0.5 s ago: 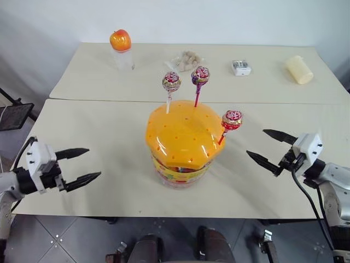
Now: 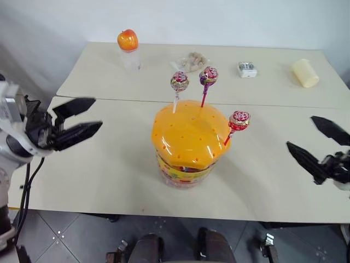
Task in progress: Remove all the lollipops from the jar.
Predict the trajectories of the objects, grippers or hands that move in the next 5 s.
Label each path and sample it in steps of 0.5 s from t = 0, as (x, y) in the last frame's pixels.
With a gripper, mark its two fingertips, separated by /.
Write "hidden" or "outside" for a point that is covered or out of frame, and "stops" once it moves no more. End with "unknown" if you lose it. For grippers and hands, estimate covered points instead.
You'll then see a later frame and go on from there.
white-stick lollipop: (178, 88) (180, 88) (181, 87) (151, 54) (91, 145) (88, 160) (102, 158) (105, 156) (105, 156) (102, 157) (101, 158)
red lollipop: (237, 125) (238, 124) (239, 124) (241, 124) (248, 127) (242, 126) (234, 125) (240, 123) (290, 72) (291, 158) (279, 172)
purple lollipop: (207, 82) (208, 82) (209, 81) (209, 80) (218, 82) (211, 82) (203, 82) (208, 81) (209, 80) (202, 79) (202, 79)
left gripper: (96, 99)/(103, 122) (135, 98)/(139, 114) (174, 96)/(176, 105) (156, 68)/(157, 70) (91, 152)/(92, 154) (99, 143)/(98, 154) (131, 105)/(127, 131) (141, 106)/(136, 135) (140, 110)/(135, 139) (141, 139)/(133, 172) (129, 125)/(126, 154)
right gripper: (311, 117)/(287, 142) (305, 113)/(279, 145) (299, 110)/(271, 148) (290, 111)/(269, 155) (249, 151)/(245, 198) (248, 141)/(243, 181) (255, 114)/(245, 148) (229, 127)/(225, 141) (265, 91)/(262, 95) (294, 168)/(293, 169) (275, 139)/(264, 153)

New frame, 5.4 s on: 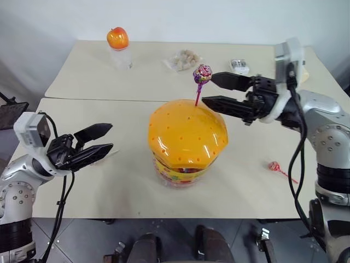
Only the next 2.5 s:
purple lollipop: (202, 79) (201, 78) (197, 73) (301, 112) (302, 161) (302, 154)
left gripper: (113, 125)/(114, 145) (108, 108)/(108, 130) (111, 107)/(110, 129) (127, 138)/(123, 168) (130, 139)/(125, 168) (109, 129)/(119, 146)
right gripper: (211, 77)/(201, 99) (183, 89)/(180, 110) (179, 87)/(178, 91) (288, 122)/(287, 124) (305, 167)/(299, 172) (267, 122)/(255, 148)

